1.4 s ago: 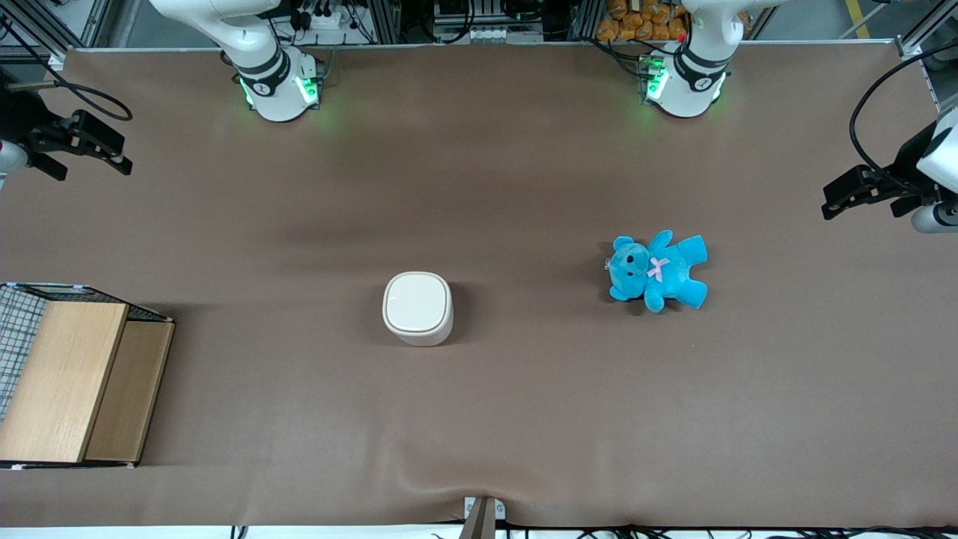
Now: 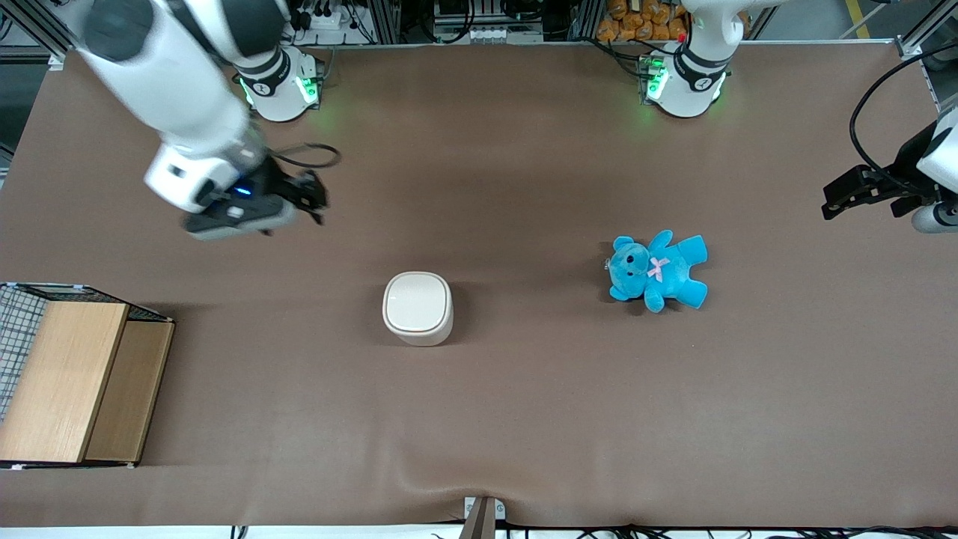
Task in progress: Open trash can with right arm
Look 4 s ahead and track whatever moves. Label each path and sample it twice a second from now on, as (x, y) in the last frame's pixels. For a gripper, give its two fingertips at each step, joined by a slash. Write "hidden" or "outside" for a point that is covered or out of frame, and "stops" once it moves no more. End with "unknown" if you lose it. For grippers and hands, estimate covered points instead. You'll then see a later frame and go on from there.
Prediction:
left gripper: (322, 223)/(319, 214) (391, 256)/(390, 250) (406, 283)/(405, 278) (403, 299)/(401, 295) (404, 303)/(403, 299) (405, 307)/(404, 303) (346, 281)/(344, 276) (267, 245)/(265, 238) (189, 210)/(186, 201)

